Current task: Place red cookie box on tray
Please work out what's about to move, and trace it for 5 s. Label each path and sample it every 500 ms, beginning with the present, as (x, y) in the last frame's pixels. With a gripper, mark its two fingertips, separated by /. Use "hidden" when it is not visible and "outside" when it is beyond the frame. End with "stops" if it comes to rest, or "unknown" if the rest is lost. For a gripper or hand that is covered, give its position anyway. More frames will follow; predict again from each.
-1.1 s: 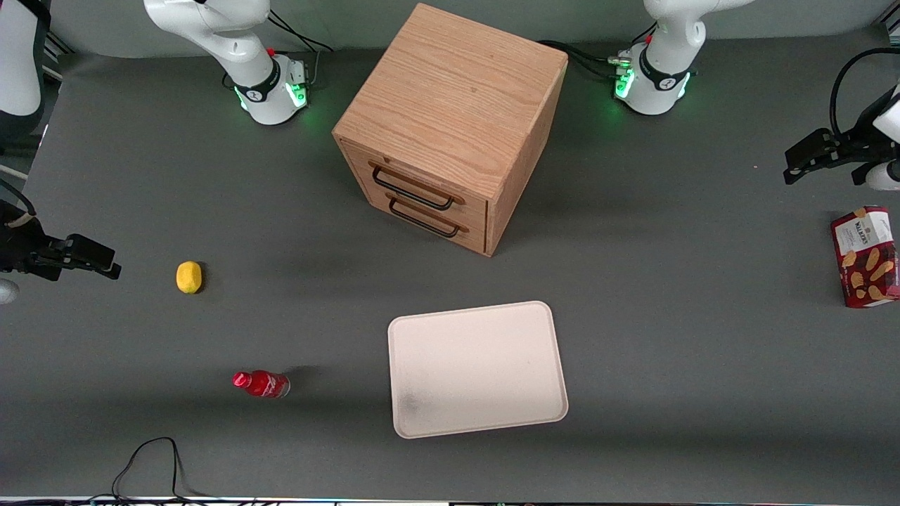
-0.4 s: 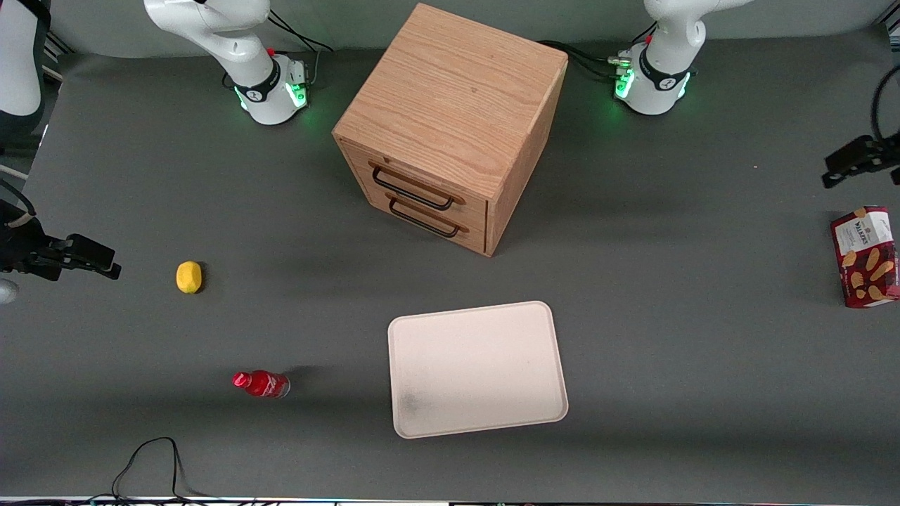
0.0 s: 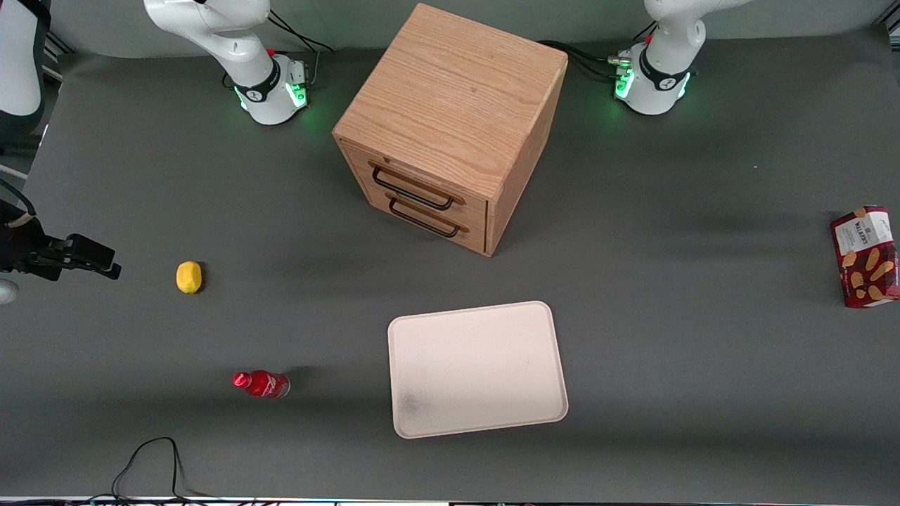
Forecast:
red cookie box: (866, 257) (866, 257) (866, 257) (867, 258) (875, 263) (882, 270) (812, 279) (652, 322) (572, 342) (549, 352) (546, 353)
right gripper: outside (894, 236)/(892, 257) (859, 242)/(855, 253) (863, 244)/(858, 254) (876, 246)/(870, 257) outside (822, 264)/(814, 274) (648, 310)/(647, 317) (556, 337)/(562, 341) (530, 347)/(538, 350) (527, 351)/(537, 356)

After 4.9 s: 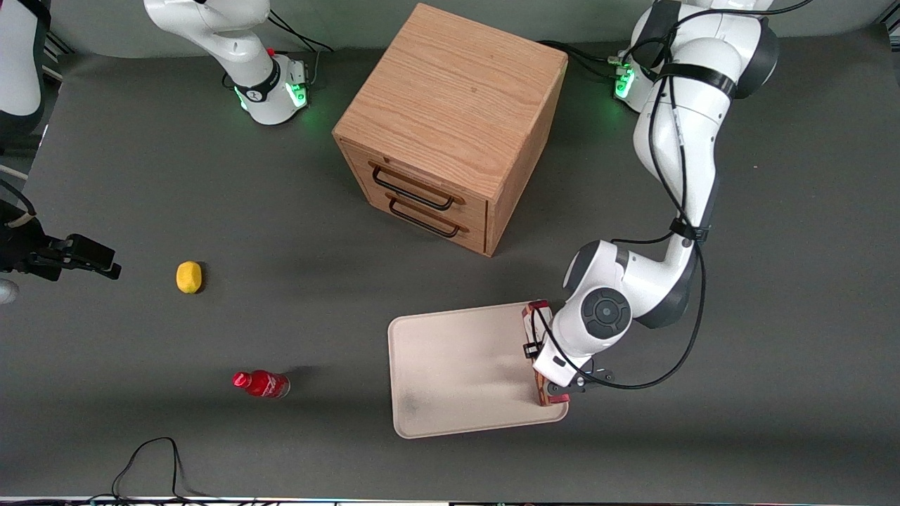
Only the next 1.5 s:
right gripper: (525, 349)/(534, 353) (533, 358)/(543, 363) (682, 292)/(688, 306) (776, 190)/(778, 209)

